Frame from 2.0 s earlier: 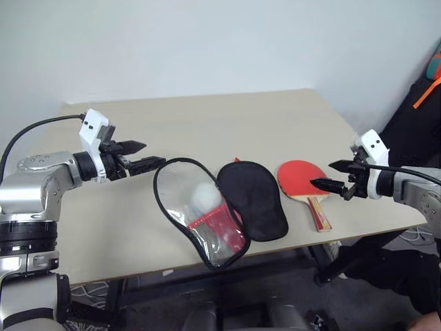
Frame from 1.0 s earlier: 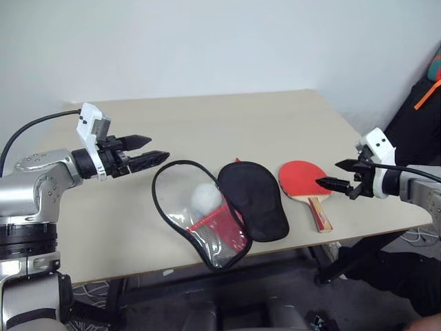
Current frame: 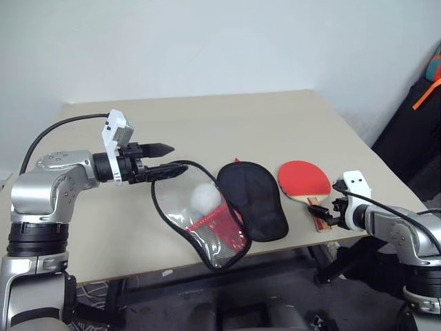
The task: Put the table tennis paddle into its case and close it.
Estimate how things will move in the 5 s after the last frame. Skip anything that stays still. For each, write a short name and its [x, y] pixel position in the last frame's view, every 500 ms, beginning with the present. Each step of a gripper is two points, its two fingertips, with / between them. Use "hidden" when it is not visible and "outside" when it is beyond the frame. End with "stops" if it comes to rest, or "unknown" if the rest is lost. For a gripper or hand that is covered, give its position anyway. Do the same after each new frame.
red table tennis paddle: [307, 189] [308, 188] [309, 188] [262, 157] [249, 188] [250, 191] [250, 192] [251, 192] [251, 192] [256, 193] [256, 193]
red and black paddle case: [220, 210] [220, 210] [220, 210] [220, 210] [220, 210] [220, 210] [222, 210] [225, 209] [223, 210] [245, 203] [258, 202]
left gripper: [175, 149]/[188, 167] [178, 150]/[192, 167] [179, 150]/[193, 168] [178, 151]/[192, 168] [178, 151]/[192, 168] [177, 151]/[191, 168] [177, 151]/[191, 168] [165, 155]/[177, 169] [136, 164]/[144, 169] [204, 179]/[209, 185] [249, 207]/[255, 213]
right gripper: [327, 198]/[307, 208] [324, 200]/[310, 206] [322, 201]/[311, 205] [276, 176]/[267, 181] [265, 202]/[255, 207] [264, 205]/[254, 210] [266, 204]/[254, 211] [286, 183]/[267, 191] [327, 146]/[303, 153] [318, 148]/[296, 155] [335, 145]/[311, 154]

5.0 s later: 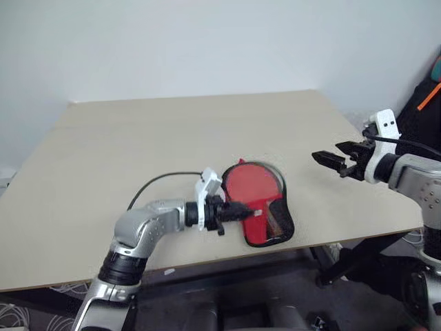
red table tennis paddle: [256, 193] [256, 193] [258, 194] [259, 194] [264, 195] [263, 195] [263, 195] [261, 198] [253, 210] [249, 224] [250, 223]
red and black paddle case: [258, 202] [258, 202] [260, 203] [261, 203] [266, 204] [265, 204] [265, 204] [263, 207] [253, 220] [249, 236] [251, 235]
white and blue plush zipper charm: [210, 199] [210, 199] [213, 198] [215, 199] [220, 199] [219, 199] [219, 199] [217, 201] [205, 208] [194, 199] [194, 194]
left gripper: [249, 207]/[255, 213] [236, 228]/[248, 239] [250, 228]/[256, 233] [260, 226]/[263, 229] [265, 221]/[269, 224] [263, 220]/[267, 223] [259, 224]/[263, 227] [252, 234]/[255, 238] [237, 252]/[240, 256] [231, 271]/[234, 276] [241, 266]/[245, 271]
right gripper: [335, 145]/[311, 154] [305, 162]/[291, 183] [280, 172]/[265, 189] [269, 175]/[251, 190] [300, 168]/[285, 190] [312, 174]/[305, 202] [309, 177]/[301, 204] [306, 182]/[298, 208] [303, 184]/[294, 211] [296, 181]/[288, 208] [292, 183]/[284, 210]

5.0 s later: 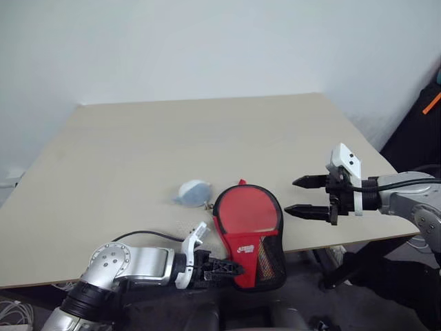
white and blue plush zipper charm: [194, 194] [193, 194] [191, 194] [190, 194] [188, 194] [189, 199] [189, 206] [188, 207] [196, 197] [213, 171] [238, 161]
left gripper: [241, 266]/[245, 271] [216, 237]/[220, 241] [250, 212]/[254, 216] [246, 228]/[249, 231] [244, 228]/[247, 231] [244, 227]/[246, 231] [243, 227]/[246, 230] [244, 227]/[246, 230] [244, 225]/[247, 229] [245, 223]/[247, 226] [246, 221]/[249, 225]
right gripper: [292, 183]/[284, 210] [291, 174]/[282, 199] [283, 134]/[268, 153] [227, 141]/[211, 153] [208, 161]/[191, 175] [205, 173]/[191, 188] [204, 186]/[193, 202] [202, 192]/[195, 204] [207, 188]/[204, 193] [223, 166]/[220, 170] [246, 158]/[243, 162]

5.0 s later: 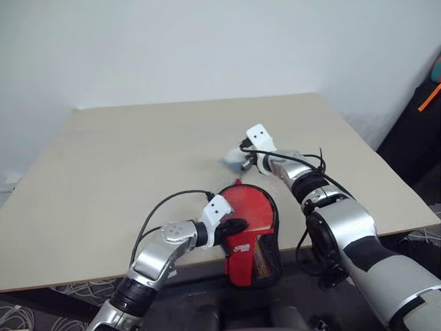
white and blue plush zipper charm: [238, 161] [261, 161] [288, 182] [306, 201] [311, 233] [299, 257] [305, 257] [313, 244] [318, 239] [315, 235] [312, 235]
left gripper: [246, 221]/[249, 225] [248, 218]/[251, 221] [251, 214]/[253, 218] [253, 214]/[256, 218] stops
right gripper: [246, 158]/[243, 162] [272, 157]/[269, 160] [300, 182]/[298, 185] [322, 203]/[320, 206] [333, 231]/[331, 238] [327, 256]/[325, 261] [330, 251]/[329, 258] [333, 223]/[329, 240] [327, 211]/[325, 234] [318, 219]/[316, 241] [315, 219]/[313, 236]

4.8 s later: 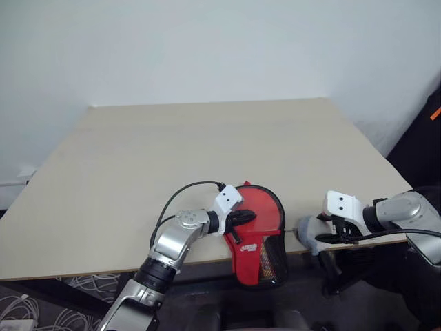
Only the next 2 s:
white and blue plush zipper charm: [314, 234] [309, 237] [306, 244] [303, 250] [307, 279]
left gripper: [254, 212]/[256, 216] [255, 212]/[258, 216] [252, 210]/[256, 216] [250, 207]/[255, 216] [230, 194]/[242, 211]
right gripper: [316, 217]/[314, 238] [314, 222]/[311, 234] [306, 213]/[303, 231] [298, 205]/[295, 229] [295, 179]/[285, 204]

